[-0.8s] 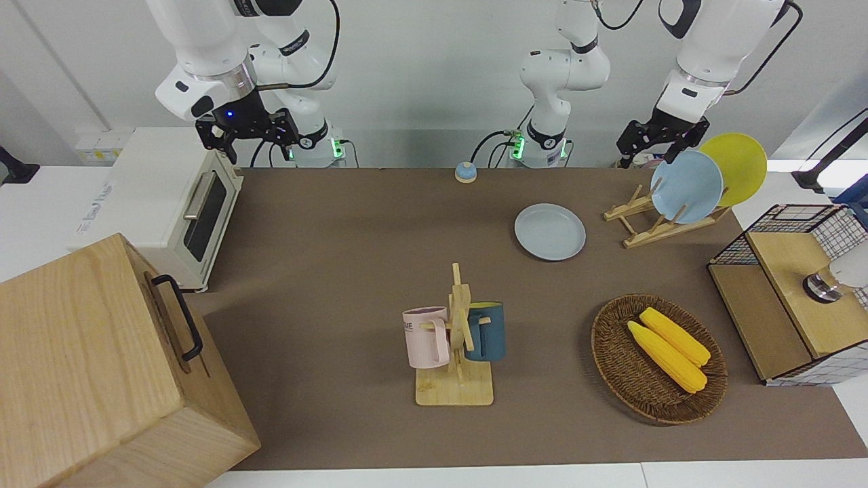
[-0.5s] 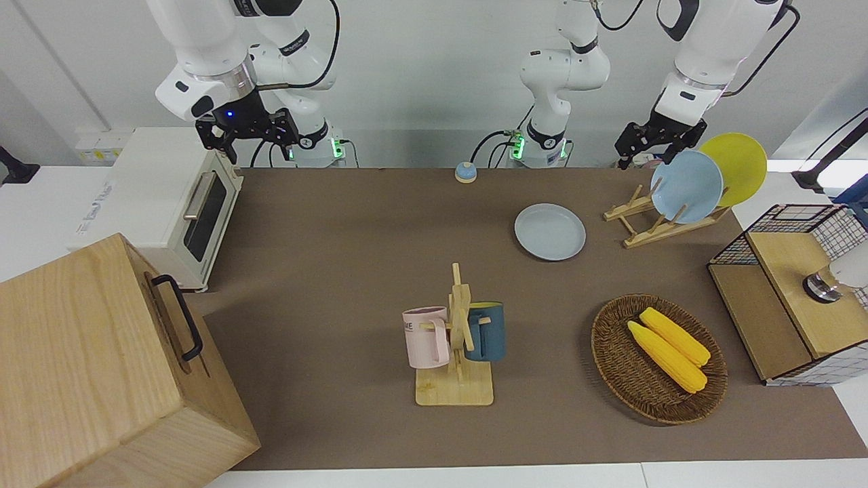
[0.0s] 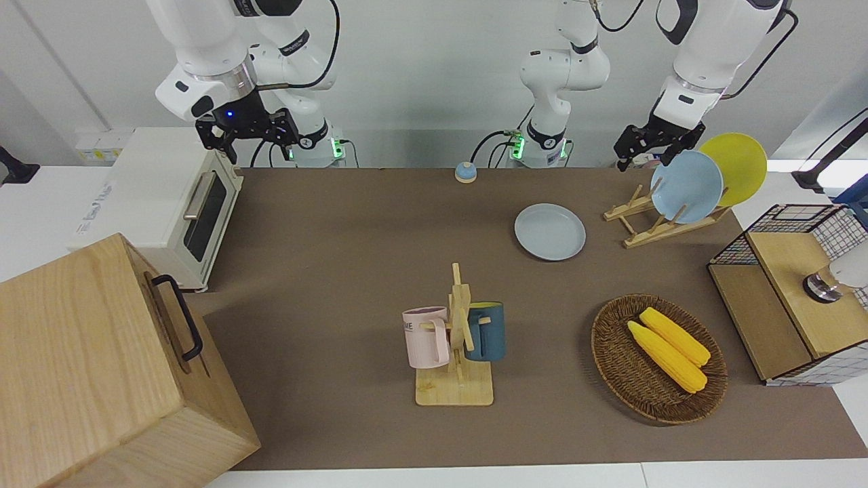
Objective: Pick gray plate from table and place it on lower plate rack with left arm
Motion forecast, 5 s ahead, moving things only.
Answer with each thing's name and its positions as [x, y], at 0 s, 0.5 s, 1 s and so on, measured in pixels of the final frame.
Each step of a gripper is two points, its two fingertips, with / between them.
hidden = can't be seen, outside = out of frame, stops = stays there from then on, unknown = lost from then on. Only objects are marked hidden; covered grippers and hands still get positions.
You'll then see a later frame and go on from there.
gray plate: [549, 232] [549, 232] [549, 232] [549, 232] [549, 232] [549, 232] [549, 233] [550, 236] [560, 236] [584, 223] [618, 208]
robot's left gripper: [622, 169]/[662, 163] [615, 174]/[654, 168] [594, 198]/[630, 193] [579, 215]/[612, 210] [571, 225]/[602, 220] [570, 233]/[593, 228] [577, 233]/[583, 231] [579, 232]/[581, 232] [589, 228]/[590, 227] [611, 210]/[612, 210] [660, 180]/[661, 179]

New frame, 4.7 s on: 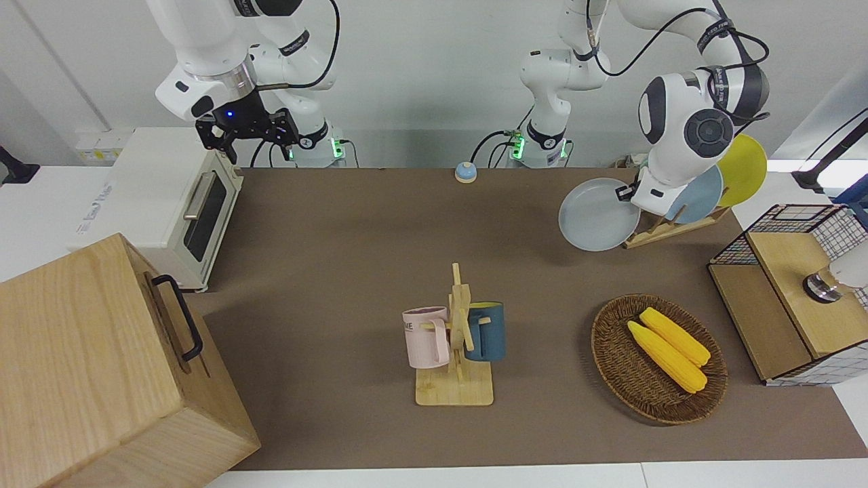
gray plate: [599, 214] [634, 203] [669, 191] [662, 199] [650, 203] stops
robot's left gripper: [631, 198]/[633, 198] [677, 170]/[679, 170] [702, 166]/[703, 165] [692, 176]/[694, 176] [672, 180]/[673, 179] [661, 184]/[668, 180] [625, 206]/[656, 184] [604, 202]/[638, 177] [611, 181]/[649, 161] [631, 158]/[672, 151] [642, 153]/[682, 152]

